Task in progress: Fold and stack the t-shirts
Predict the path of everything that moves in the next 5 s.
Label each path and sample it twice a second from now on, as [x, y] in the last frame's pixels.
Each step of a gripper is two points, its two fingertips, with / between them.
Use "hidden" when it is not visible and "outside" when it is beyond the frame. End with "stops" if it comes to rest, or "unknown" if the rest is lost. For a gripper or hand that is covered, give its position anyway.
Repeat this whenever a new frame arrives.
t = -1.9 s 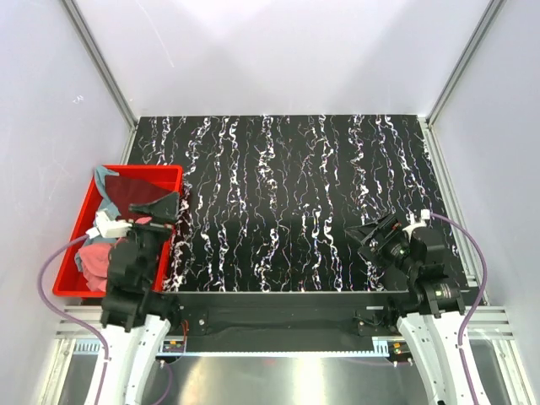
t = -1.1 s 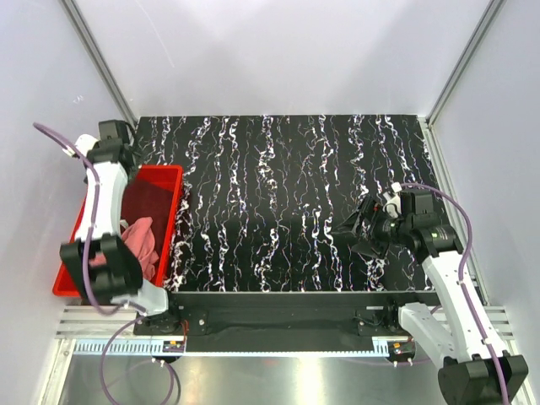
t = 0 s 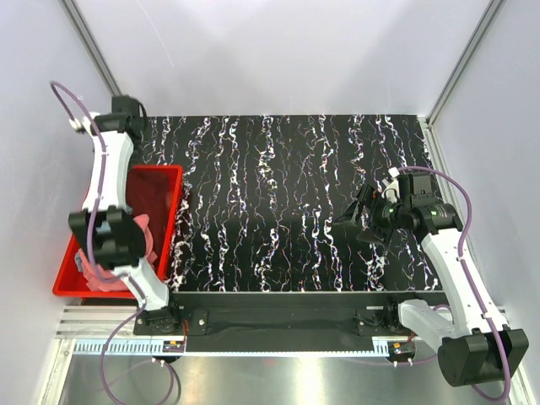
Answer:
dark red t-shirt: [140, 190] [174, 131] [257, 195] [263, 187] [272, 169] [274, 167] [262, 192] [257, 217] [288, 230] stops
robot's left gripper: [122, 171]/[122, 171] [156, 90]/[158, 87] [185, 212]/[197, 204] [198, 237]/[202, 234] [198, 233]/[202, 230] [189, 222]/[193, 220] [177, 228]/[181, 226] [180, 224]/[184, 222] [189, 219]/[193, 217] [195, 217]/[199, 216] [195, 222]/[198, 220]
robot's right gripper: [337, 222]/[357, 236] [338, 224]/[359, 239] [333, 225]/[350, 236] [283, 230]/[297, 235] [279, 211]/[279, 211] [276, 66]/[276, 66] [253, 135]/[253, 135] [284, 171]/[284, 171] [307, 182]/[323, 184] [277, 237]/[292, 238] [278, 234]/[288, 234]

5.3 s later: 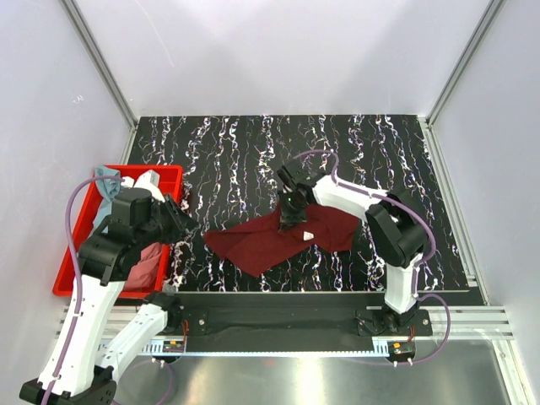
robot's left gripper: [194, 224]/[198, 222] [182, 216]/[193, 212] [162, 223]/[183, 218] [166, 227]/[188, 223] [196, 233]/[214, 229] [246, 249]/[266, 248] [258, 255]/[274, 254] [251, 253]/[268, 254] [246, 249]/[263, 250] [242, 243]/[260, 244] [229, 231]/[251, 232]
robot's right gripper: [281, 229]/[281, 229] [277, 73]/[277, 73] [298, 121]/[298, 121] [287, 156]/[287, 156] [346, 133]/[358, 143] [336, 225]/[350, 233] [338, 196]/[348, 203] [343, 189]/[352, 194] [345, 195]/[353, 199] [327, 183]/[327, 183] [322, 120]/[322, 120]

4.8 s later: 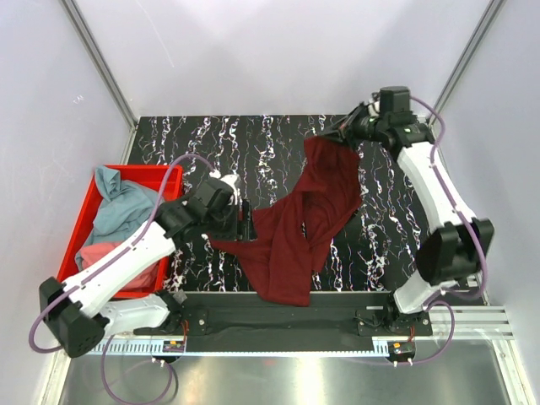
dark red t-shirt: [294, 224] [295, 225] [295, 226] [305, 199] [272, 130] [276, 173] [280, 196] [283, 198] stops
robot's left gripper: [235, 235]/[256, 236] [252, 244]/[273, 252] [262, 272]/[280, 277] [248, 240]/[248, 240] [179, 86]/[179, 86] [202, 179]/[202, 179] [228, 239]/[228, 239] [207, 204]/[221, 207] [201, 247]/[206, 247] [205, 254]/[217, 250] [203, 251]/[214, 246]
robot's right gripper: [319, 134]/[319, 134] [333, 120]/[333, 120] [357, 129]/[357, 129] [370, 108]/[370, 108] [374, 39]/[374, 39] [375, 130]/[375, 130] [367, 231]/[367, 231] [372, 213]/[383, 222] [373, 219]/[389, 230] [370, 218]/[385, 230] [369, 221]/[384, 232]

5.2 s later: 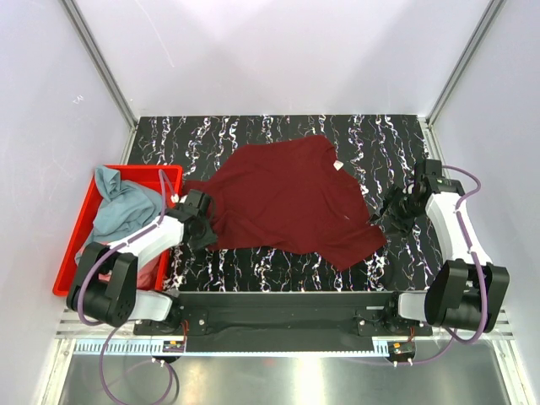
dark red t-shirt: [285, 201] [285, 201] [285, 201] [285, 201] [285, 201] [283, 191] [281, 168] [293, 156] [305, 196] [305, 221] [307, 227]
robot's left gripper: [206, 246]/[212, 244] [207, 241]/[207, 241] [209, 240]/[209, 240] [210, 240]/[210, 240] [210, 240]/[210, 240] [208, 221]/[208, 221] [183, 166]/[183, 166] [135, 116]/[135, 116] [74, 130]/[74, 130] [187, 118]/[187, 118] [224, 137]/[224, 137]
robot's right gripper: [369, 221]/[384, 233] [373, 238]/[389, 251] [378, 239]/[388, 251] [379, 236]/[387, 244] [380, 237]/[380, 237] [397, 199]/[397, 199] [430, 119]/[430, 119] [479, 60]/[479, 60] outside [484, 81]/[484, 81] [412, 135]/[412, 135]

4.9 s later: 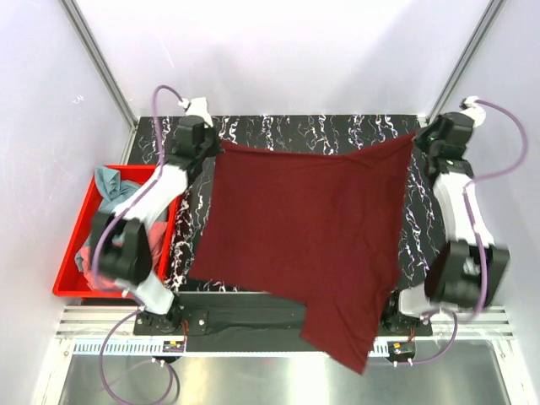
dark red t-shirt: [308, 233] [303, 209] [300, 208] [300, 211] [300, 212] [300, 213] [300, 215] [300, 215] [300, 216] [300, 216] [304, 212]
robot's left gripper: [218, 141]/[218, 141] [224, 127]/[224, 127] [220, 125]/[220, 125] [215, 138]/[215, 138] [217, 144]/[217, 144] [216, 151]/[216, 151] [212, 153]/[212, 153] [209, 158]/[214, 156] [215, 134]/[218, 133] [234, 152]/[237, 150] [231, 158]/[233, 156]
robot's right gripper: [421, 132]/[421, 132] [399, 123]/[399, 123] [382, 140]/[382, 140] [382, 160]/[382, 160] [395, 167]/[395, 167] [387, 185]/[387, 185] [386, 189]/[386, 189] [382, 197]/[386, 202] [382, 170]/[391, 180] [381, 163]/[387, 170] [387, 153]/[387, 153]

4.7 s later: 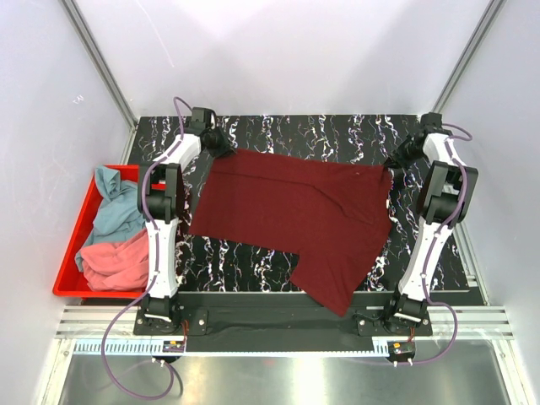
dark red t-shirt: [300, 216] [306, 209] stops
robot's left gripper: [231, 154]/[234, 152] [230, 159]/[234, 157] [220, 145]/[229, 140] [242, 174]/[250, 171] [239, 188]/[247, 186] [237, 192]/[246, 190] [237, 193]/[245, 191] [236, 196]/[245, 194] [232, 196]/[240, 194] stops
robot's right gripper: [384, 166]/[384, 166] [389, 143]/[390, 144] [392, 159]/[402, 168] [352, 184]/[364, 191] [345, 187]/[355, 192] [353, 184]/[353, 184] [355, 152]/[364, 155] [349, 171]/[352, 173] [342, 170]/[348, 174] stops

